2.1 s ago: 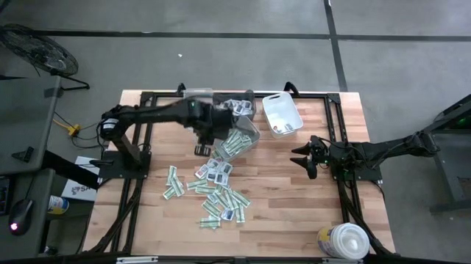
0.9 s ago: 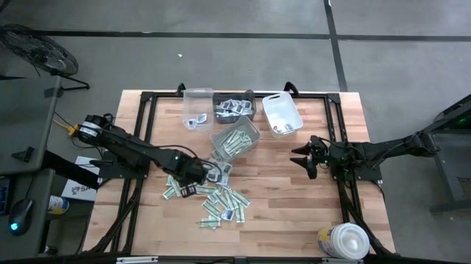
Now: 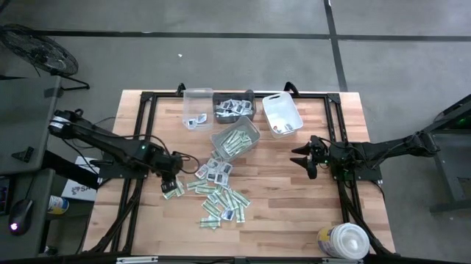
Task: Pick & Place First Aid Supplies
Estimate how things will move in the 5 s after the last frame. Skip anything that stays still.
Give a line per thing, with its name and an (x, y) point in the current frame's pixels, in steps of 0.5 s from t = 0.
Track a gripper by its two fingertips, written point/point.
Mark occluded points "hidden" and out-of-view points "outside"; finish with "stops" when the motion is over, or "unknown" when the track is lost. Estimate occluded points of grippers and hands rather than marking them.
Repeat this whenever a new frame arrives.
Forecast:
green and white bandage packet: (177, 186) (177, 186) (177, 186) (177, 186) (178, 188) (185, 187) (206, 163) (220, 140) (232, 135) stops
robot's left gripper: (174, 173)/(176, 180) (174, 174)/(175, 180) (175, 174)/(176, 181) (176, 176)/(177, 180) (177, 179)/(177, 180) (184, 178)/(184, 179) (202, 158)/(202, 158) (212, 134)/(212, 134) (224, 132)/(224, 132) stops

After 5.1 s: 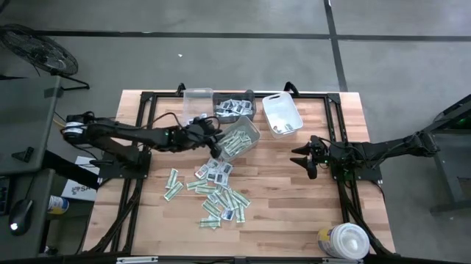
green and white bandage packet: (172, 178) (172, 178) (172, 178) hidden hidden hidden (172, 178) (175, 179) (178, 181) (186, 175) (207, 157)
robot's left gripper: (222, 130)/(225, 133) (203, 140)/(204, 140) (183, 158)/(183, 158) (173, 170)/(173, 170) (173, 169)/(174, 176) (177, 163)/(176, 170) (175, 168)/(172, 174) (176, 167)/(174, 173) (176, 169)/(176, 170) (177, 172)/(177, 172) (196, 167)/(196, 167)

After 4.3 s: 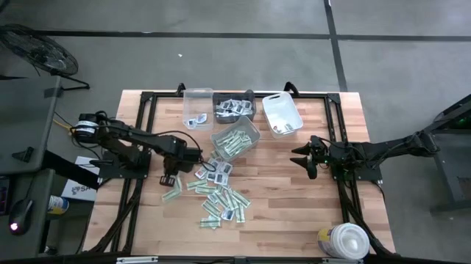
green and white bandage packet: (178, 183) (199, 165) (219, 147) (236, 134) (241, 136) (239, 140) (237, 141) stops
robot's left gripper: (174, 172)/(174, 172) (186, 171)/(186, 171) (215, 151)/(215, 151) (226, 131)/(226, 131) (229, 136)/(229, 136) (227, 135)/(229, 138) (209, 134)/(211, 140) (179, 158)/(180, 165) (179, 179)/(178, 187) (180, 187)/(178, 197) (181, 187)/(179, 199)

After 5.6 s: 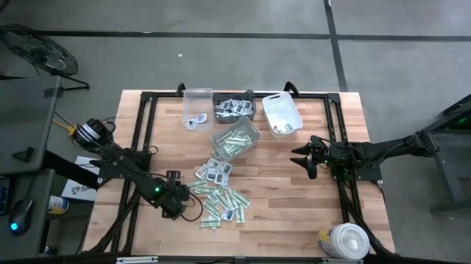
robot's left gripper: (181, 190)/(180, 197) (179, 194)/(179, 197) (178, 196)/(178, 197) (184, 198)/(184, 198) (208, 180)/(208, 180) (232, 148)/(232, 148) (237, 134)/(237, 134) (236, 133)/(237, 136) (231, 128)/(233, 133) (205, 146)/(205, 146) (194, 166)/(194, 166)

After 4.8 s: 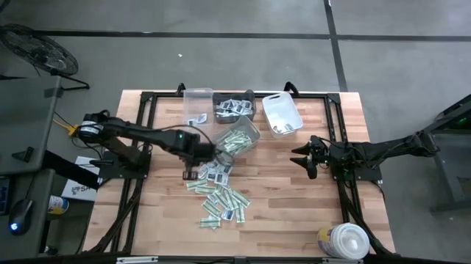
robot's left gripper: (197, 159)/(197, 159) (191, 166)/(191, 166) (194, 170)/(194, 170) (198, 174)/(198, 174) (192, 174)/(193, 175) (193, 170)/(198, 172) (197, 175)/(203, 177) (198, 178)/(200, 179) (197, 180)/(197, 180) (197, 177)/(197, 177) (198, 171)/(198, 171)

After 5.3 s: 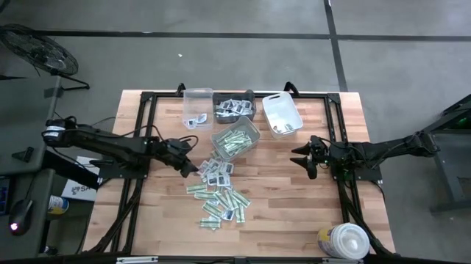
square alcohol wipe packet: (203, 167) (206, 162) (220, 150) (234, 139) (241, 134) (242, 133) (242, 133) (242, 132) (247, 127) (264, 113) (284, 99)
robot's left gripper: (198, 170)/(198, 170) (200, 165)/(200, 165) (209, 145)/(209, 145) (228, 137)/(228, 137) (237, 134)/(237, 134) (237, 134)/(237, 134) (236, 134)/(236, 134) (236, 134)/(236, 134) (236, 134)/(237, 136) (217, 112)/(222, 123) (192, 110)/(197, 121)
robot's right gripper: (290, 159)/(291, 152) (290, 158)/(291, 151) (291, 145)/(292, 141) (288, 143)/(289, 136) (269, 141)/(271, 131) (250, 139)/(251, 128) (244, 138)/(245, 128) (245, 134)/(245, 132) (246, 129)/(246, 129) (272, 112)/(272, 112) (288, 99)/(288, 99)

